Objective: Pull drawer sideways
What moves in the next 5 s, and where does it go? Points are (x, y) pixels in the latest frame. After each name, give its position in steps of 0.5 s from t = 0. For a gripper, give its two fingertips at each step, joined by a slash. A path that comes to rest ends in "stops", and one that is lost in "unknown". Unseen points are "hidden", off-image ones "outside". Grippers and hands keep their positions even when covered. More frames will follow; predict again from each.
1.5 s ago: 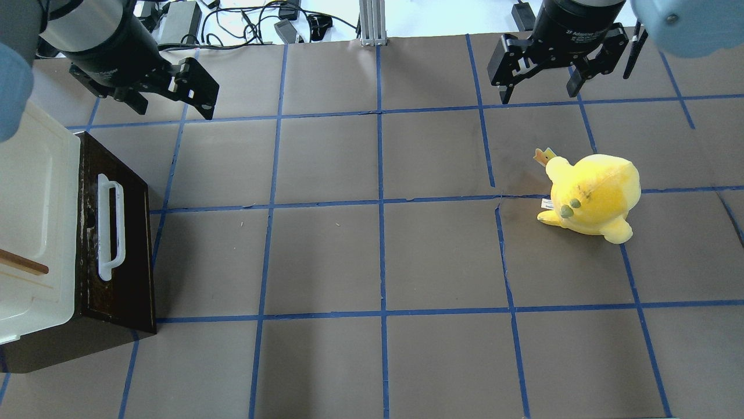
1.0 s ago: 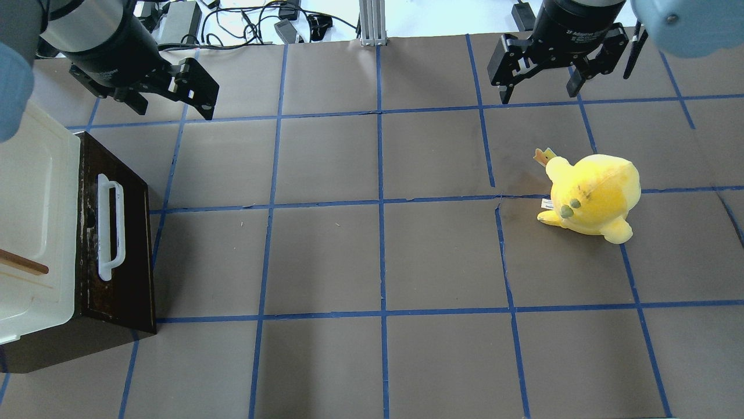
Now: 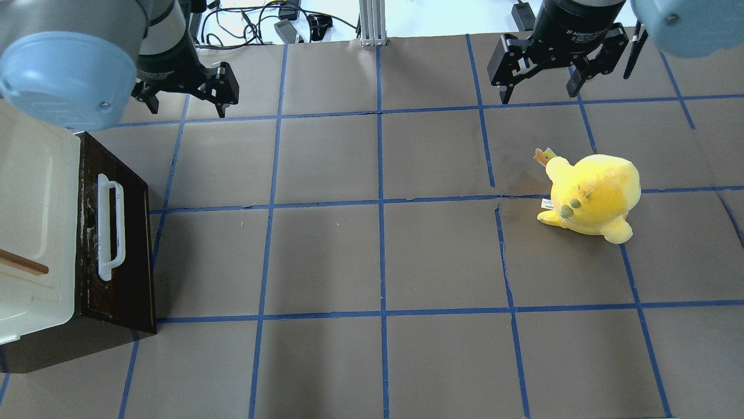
robot's left gripper: (157, 109)/(218, 111) (175, 148)/(231, 151) (159, 190)/(211, 192) (144, 213)/(193, 220) (121, 218)/(169, 230) (99, 200)/(143, 219) (106, 192)/(146, 214) (103, 186)/(137, 207) (103, 189)/(137, 210) (105, 195)/(133, 214) (101, 200)/(130, 218)

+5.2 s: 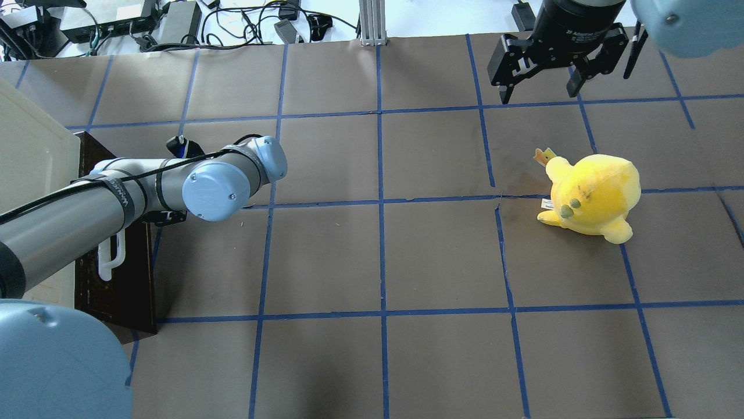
robot's left gripper: (97, 202)/(126, 220) (98, 204)/(125, 221) (106, 200)/(126, 213) (110, 197)/(129, 209) (109, 200)/(128, 212) (109, 203)/(126, 214) (109, 204)/(124, 214) (109, 207)/(124, 216) (106, 208)/(120, 217) (108, 209)/(118, 215) (112, 208)/(121, 214)

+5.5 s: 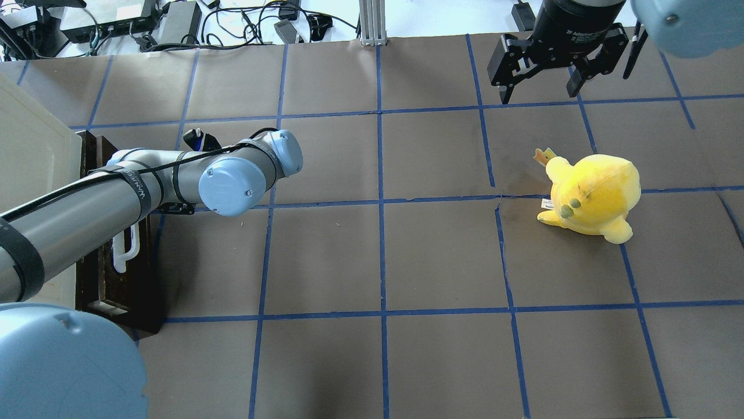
dark wooden drawer with white handle: (92, 230) (98, 228) (108, 224) (116, 222) (122, 221) (129, 221) (136, 221) stops
robot's left gripper: (123, 202)/(131, 207) (129, 199)/(137, 205) (138, 195)/(146, 200) (151, 191)/(159, 196) (158, 189)/(167, 195) (169, 187)/(177, 193) (174, 187)/(183, 193) (165, 175)/(193, 195) (171, 153)/(214, 180) (186, 121)/(240, 145) (173, 113)/(234, 125)

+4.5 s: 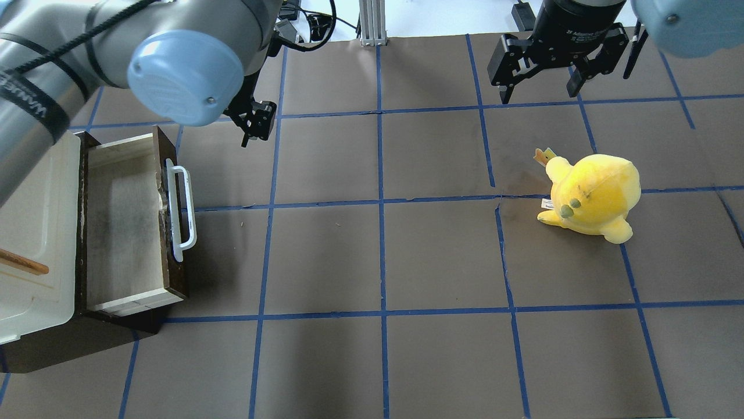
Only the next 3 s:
robot's left gripper: (187, 119)/(242, 143) (171, 111)/(231, 124) (150, 109)/(209, 114) (149, 108)/(208, 112) (141, 103)/(202, 104) (129, 106)/(193, 107) (131, 112)/(194, 112)

